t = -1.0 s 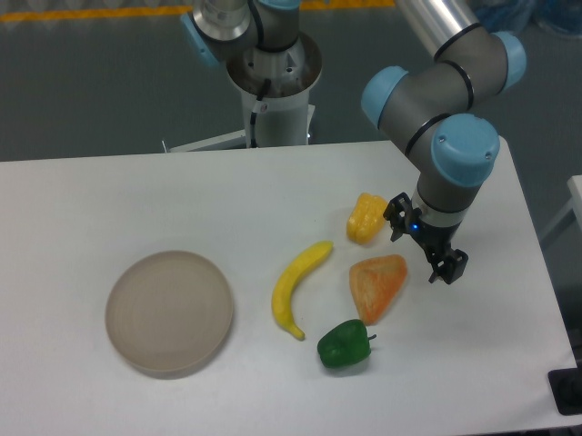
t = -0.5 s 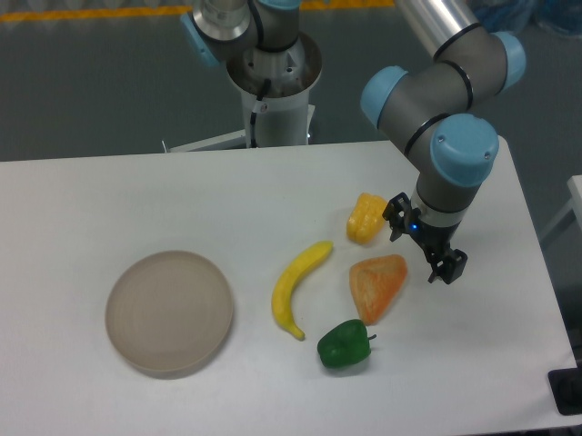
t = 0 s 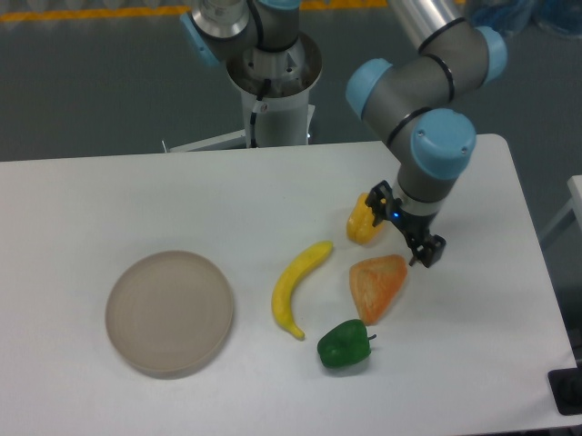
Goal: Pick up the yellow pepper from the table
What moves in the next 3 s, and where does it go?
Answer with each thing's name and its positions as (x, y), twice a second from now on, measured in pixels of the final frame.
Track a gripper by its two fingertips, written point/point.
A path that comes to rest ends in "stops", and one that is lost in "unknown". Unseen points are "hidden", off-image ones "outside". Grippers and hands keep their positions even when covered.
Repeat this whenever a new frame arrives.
yellow pepper: (366, 219) (366, 219) (366, 219) (366, 219) (366, 220) (379, 223) (406, 243)
gripper: (412, 259)/(377, 223) (394, 237)/(362, 203) (393, 231)/(358, 200) (386, 230)/(350, 203) (377, 229)/(349, 207) (383, 226)/(369, 215) (419, 242)/(402, 231)

